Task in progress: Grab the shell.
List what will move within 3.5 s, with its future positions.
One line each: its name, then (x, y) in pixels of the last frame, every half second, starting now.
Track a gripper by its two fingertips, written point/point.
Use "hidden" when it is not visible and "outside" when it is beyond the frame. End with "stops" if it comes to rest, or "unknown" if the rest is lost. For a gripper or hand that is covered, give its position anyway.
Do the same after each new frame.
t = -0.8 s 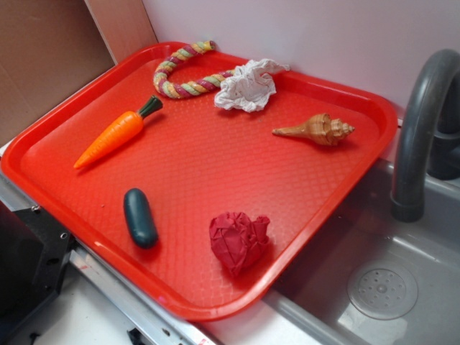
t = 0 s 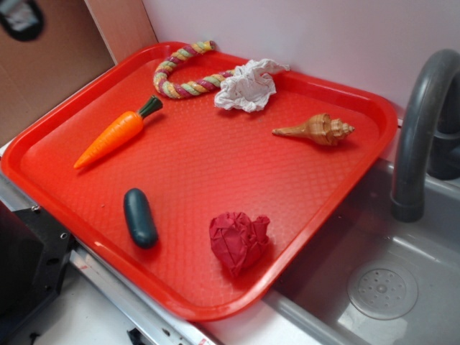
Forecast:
brown spiral shell: (319, 130) (319, 130) (319, 130) (319, 130) (320, 128) (321, 127) (275, 94) (193, 42)
robot's right gripper: (26, 0)/(46, 23) (185, 30)/(192, 67) (264, 66)/(269, 107) (298, 86)/(302, 125) (312, 110)/(309, 143) (318, 118)/(317, 145) (281, 104)/(290, 133) (188, 38)/(210, 62)

